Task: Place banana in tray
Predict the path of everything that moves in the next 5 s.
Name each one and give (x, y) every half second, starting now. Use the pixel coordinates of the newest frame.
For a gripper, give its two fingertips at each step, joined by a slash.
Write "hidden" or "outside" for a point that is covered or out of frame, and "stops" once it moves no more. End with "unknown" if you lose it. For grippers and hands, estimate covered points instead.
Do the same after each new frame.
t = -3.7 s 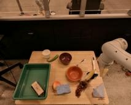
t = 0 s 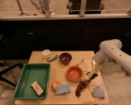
yellow banana: (90, 75) (90, 75) (90, 75) (90, 75) (90, 75) (90, 75) (90, 75) (90, 75) (89, 75) (88, 75) (87, 76)
robot's right gripper: (95, 73)/(92, 59) (94, 72)/(91, 59) (93, 71)/(90, 58) (94, 73)/(90, 60) (94, 75)/(89, 62) (94, 76)/(88, 63) (95, 78)/(88, 65) (94, 76)/(90, 68) (93, 72)/(92, 71) stops

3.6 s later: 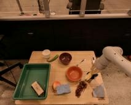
yellow banana: (90, 75) (89, 75) (88, 75) (86, 76) (85, 76) (84, 77) stops
robot's right gripper: (94, 75)/(90, 68) (93, 72)/(93, 71) (94, 72)/(93, 71) (94, 72)/(93, 71) (93, 72)/(93, 71) (85, 71)/(84, 70) (78, 70)/(78, 69) (73, 70)/(72, 69) (76, 70)/(75, 70) (78, 71)/(77, 70) (78, 72)/(77, 70)

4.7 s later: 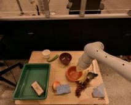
yellow banana: (84, 77) (84, 77) (84, 77) (84, 77) (84, 77) (84, 77) (84, 77) (84, 77) (83, 77) (81, 76) (75, 76)
robot's right gripper: (78, 71)/(77, 70) (79, 74)/(76, 69) (84, 79)/(77, 66) (86, 79)/(79, 66) (87, 79)/(80, 66) (88, 80)/(81, 67) (88, 79)/(83, 70) (86, 75)/(86, 74) (86, 74)/(85, 74) (84, 74)/(83, 73) (77, 73)/(76, 72)

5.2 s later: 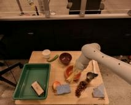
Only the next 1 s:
yellow banana: (72, 76) (65, 76) (61, 76)
robot's right gripper: (75, 73)/(74, 72) (69, 72)/(68, 72) (61, 73)/(60, 72)

